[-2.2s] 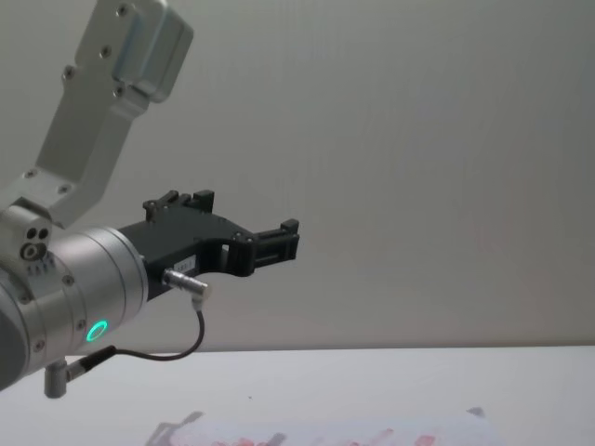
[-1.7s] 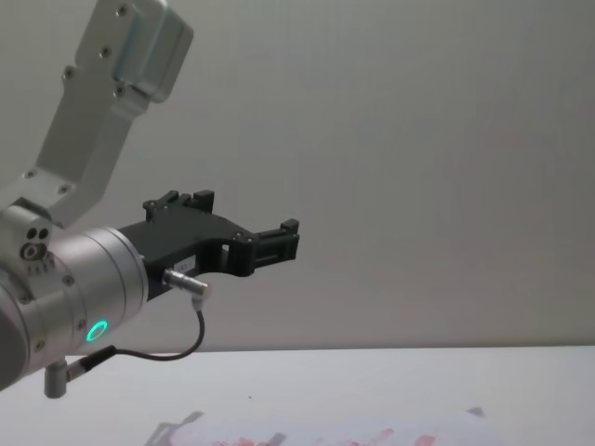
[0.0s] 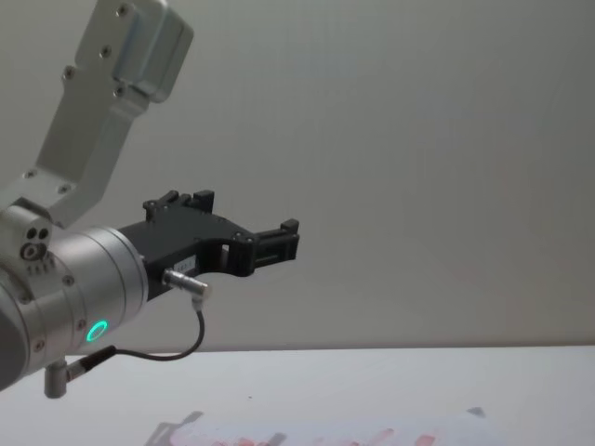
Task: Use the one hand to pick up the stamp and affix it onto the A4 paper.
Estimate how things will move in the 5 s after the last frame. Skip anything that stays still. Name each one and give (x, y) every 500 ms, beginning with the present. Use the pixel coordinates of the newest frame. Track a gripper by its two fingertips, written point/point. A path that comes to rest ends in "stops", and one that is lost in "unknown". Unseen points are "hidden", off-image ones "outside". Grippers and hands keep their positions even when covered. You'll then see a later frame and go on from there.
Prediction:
wooden stamp: hidden (567, 407) (482, 409) (411, 444) (407, 440) (402, 436) (406, 375) (469, 341) (568, 383) (592, 428) hidden
white paper with red marks: (337, 434) (337, 434) (337, 434) (337, 434) (330, 431) (323, 428) stops
right gripper: outside (557, 418)/(582, 407) (473, 419)/(497, 408) (416, 444)/(441, 444) (406, 444)/(431, 442) (396, 444)/(421, 437) (400, 387)/(423, 375) (461, 352)/(485, 342) (562, 397)/(587, 386) outside outside

